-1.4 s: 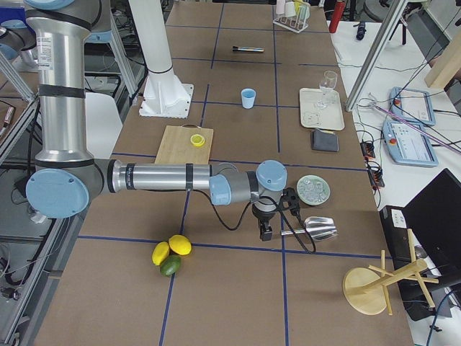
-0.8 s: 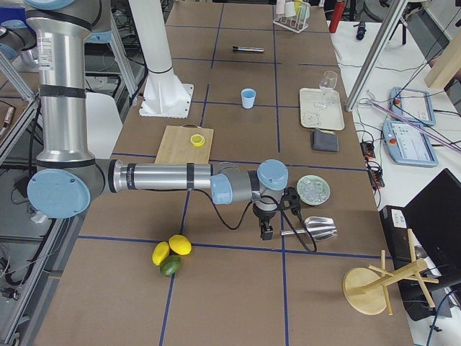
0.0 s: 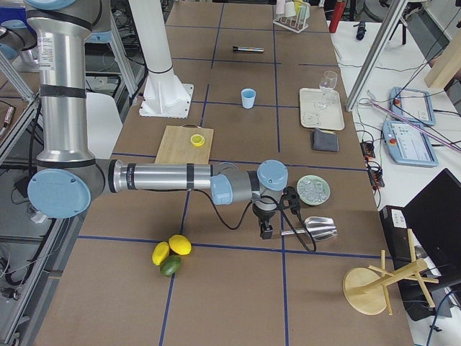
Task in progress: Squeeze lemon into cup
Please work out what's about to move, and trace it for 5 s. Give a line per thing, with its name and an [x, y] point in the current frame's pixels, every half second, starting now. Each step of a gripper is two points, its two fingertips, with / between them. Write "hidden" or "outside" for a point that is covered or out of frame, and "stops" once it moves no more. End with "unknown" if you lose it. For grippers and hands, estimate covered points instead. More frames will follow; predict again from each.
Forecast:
robot's right gripper: [258, 212]/[263, 235] [256, 201]/[262, 224] [256, 181]/[260, 202] [242, 149]/[242, 167] [218, 131]/[215, 146] [207, 130]/[202, 145] [203, 131]/[199, 145] [201, 131]/[196, 145] [199, 132]/[195, 145] [198, 135]/[194, 146] [197, 136]/[194, 146]

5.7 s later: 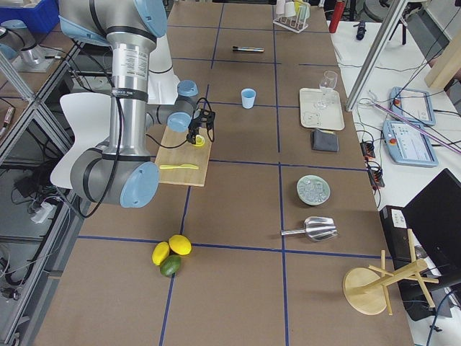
yellow lemon slice: [199, 139] [199, 138] [204, 130] [212, 119] [228, 105] [242, 95] [249, 89] hidden hidden hidden hidden
robot's left gripper: outside outside outside outside outside outside outside outside outside/[262, 0] [263, 17]/[261, 22] [260, 33]/[258, 39]
robot's right gripper: [197, 135]/[194, 143] [196, 134]/[194, 142] [199, 130]/[196, 138] [207, 118]/[204, 127] [226, 101]/[223, 110] [241, 88]/[238, 96] [249, 84]/[246, 92] [249, 85]/[246, 95] [250, 87]/[246, 99] [257, 106]/[254, 119] [259, 123]/[257, 137]

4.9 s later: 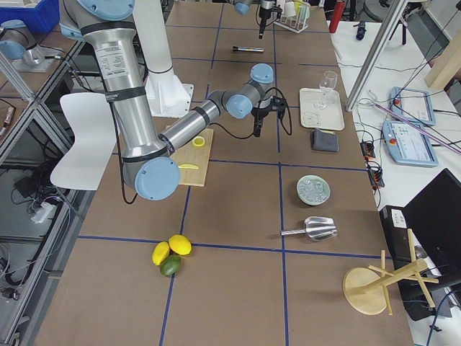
metal muddler with black tip: [248, 49] [248, 49] [249, 48] [249, 46] [251, 46] [253, 46] [254, 52] [255, 60] [255, 68] [253, 78] [252, 82]
robot's left gripper: [261, 31]/[259, 36] [258, 40]/[256, 47] [256, 45]/[254, 51] [255, 48]/[254, 50] [260, 43]/[259, 45] [262, 43]/[259, 45] [267, 48]/[263, 49] [261, 55]/[257, 56] [259, 60]/[256, 62] [258, 70]/[254, 72] [255, 77]/[251, 79]
robot's right gripper: [260, 122]/[257, 135] [259, 124]/[257, 138] [259, 124]/[257, 138] [259, 124]/[256, 138] [259, 124]/[257, 139] [259, 125]/[256, 141] [260, 130]/[257, 146] stops

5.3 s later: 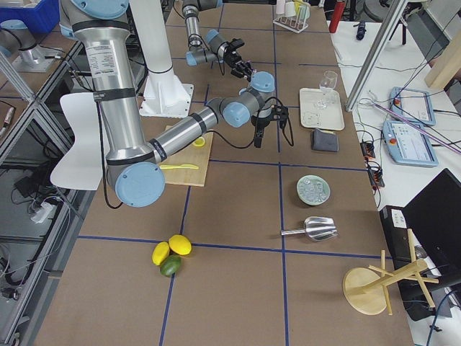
metal muddler with black tip: [251, 85] [256, 72] [262, 59] [271, 59] [274, 57] [267, 48] [255, 36] [252, 37] [251, 40] [251, 43] [251, 45]
robot's left gripper: [254, 78]/[250, 80] [254, 71]/[250, 73] [264, 47]/[260, 49] [276, 51]/[272, 54] [283, 50]/[280, 52] [273, 42]/[271, 44] [263, 32]/[262, 34] [257, 35]/[257, 37] [259, 39]/[259, 41] [259, 42]/[259, 44] [258, 43]/[258, 46]
robot's right gripper: [260, 130]/[258, 146] [261, 129]/[258, 146] [261, 129]/[259, 145] [261, 129]/[259, 146] [261, 129]/[259, 146] [261, 130]/[258, 146] [261, 131]/[259, 148] [265, 140]/[262, 158] [264, 159]/[261, 179] [262, 168]/[259, 188] [261, 168]/[258, 189]

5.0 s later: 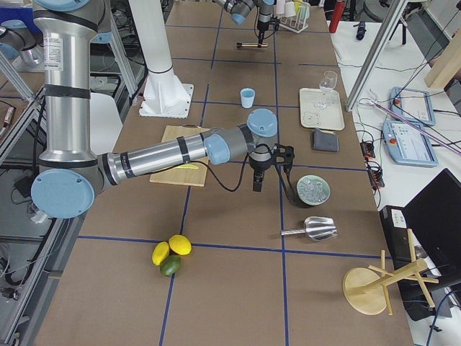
robot's left gripper: [258, 43]/[258, 46] [258, 42]/[258, 46] [262, 35]/[260, 42] [269, 16]/[265, 21] outside/[264, 4] outside stops
robot's right gripper: [261, 168]/[258, 189] [261, 169]/[258, 190] [262, 170]/[258, 191] [260, 179]/[257, 200] [255, 198]/[255, 222] [254, 206]/[255, 230] [255, 206]/[256, 230] [255, 207]/[255, 231] [253, 213]/[252, 237] [255, 213]/[256, 238] [257, 212]/[257, 237]

